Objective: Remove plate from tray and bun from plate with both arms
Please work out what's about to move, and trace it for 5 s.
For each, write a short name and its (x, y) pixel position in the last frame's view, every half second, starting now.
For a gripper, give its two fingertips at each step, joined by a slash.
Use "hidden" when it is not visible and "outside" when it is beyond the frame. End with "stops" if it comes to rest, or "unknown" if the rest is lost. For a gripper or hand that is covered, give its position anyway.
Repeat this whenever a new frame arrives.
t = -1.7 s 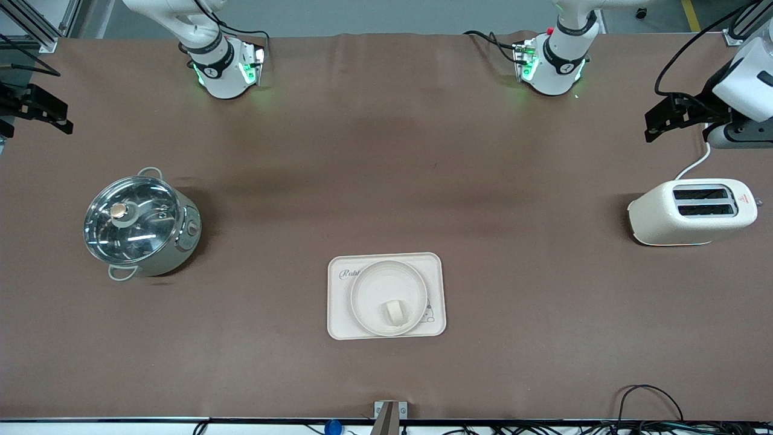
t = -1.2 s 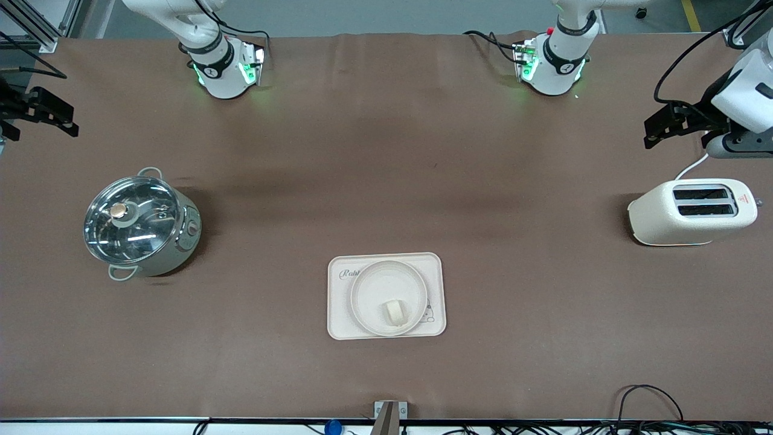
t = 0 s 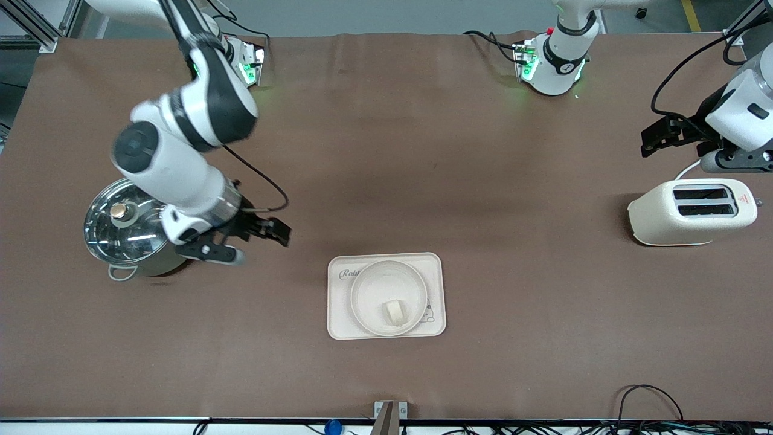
round white plate: (389, 297) (389, 297) (389, 297) (395, 298) (400, 299) (398, 275) (392, 229) (386, 210) (380, 205) stops
small white bun: (394, 312) (394, 312) (394, 312) (400, 313) (405, 315) (402, 291) (397, 244) (393, 223) (391, 215) (393, 213) hidden
robot's left gripper: (644, 153)/(696, 153) (640, 158)/(691, 157) (635, 163)/(685, 163) (634, 165)/(683, 164) (633, 166)/(681, 166) (632, 166)/(681, 166) (604, 171)/(652, 170) (528, 205)/(568, 193) (460, 228)/(491, 207) (410, 230)/(433, 206) (385, 221)/(401, 198)
robot's right gripper: (251, 236)/(286, 242) (323, 261)/(355, 267) (333, 283)/(360, 288) (344, 292)/(352, 294) (356, 296)/(357, 297) (358, 275)/(359, 275) (352, 226)/(354, 226) (346, 202)/(347, 202) (333, 203)/(351, 202) (278, 201)/(310, 205) (174, 203)/(212, 209)

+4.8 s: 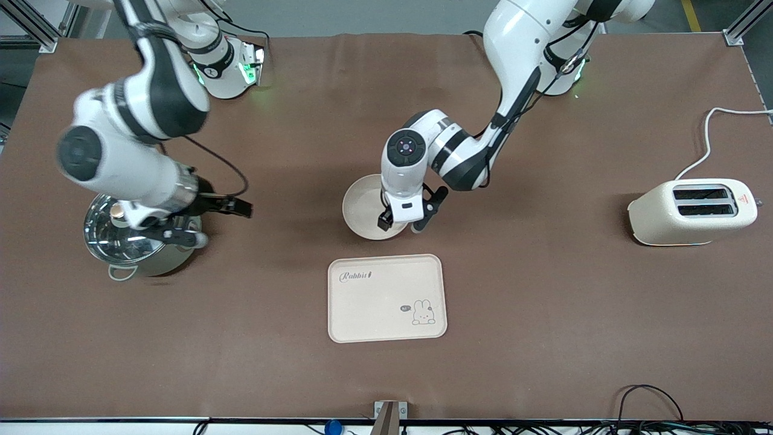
robot's left gripper: (388, 224)/(406, 199) (386, 222)/(400, 200) (390, 220)/(399, 205) (393, 215)/(395, 212) (425, 221)/(427, 217) (540, 252)/(541, 249) (555, 263)/(560, 255) (554, 280)/(568, 251) (582, 272)/(608, 244) (638, 222)/(683, 208) (643, 156)/(695, 154)
robot's right gripper: (211, 204)/(246, 211) (103, 195)/(147, 198) (36, 170)/(90, 171) (25, 161)/(81, 162) (24, 155)/(81, 155) stops

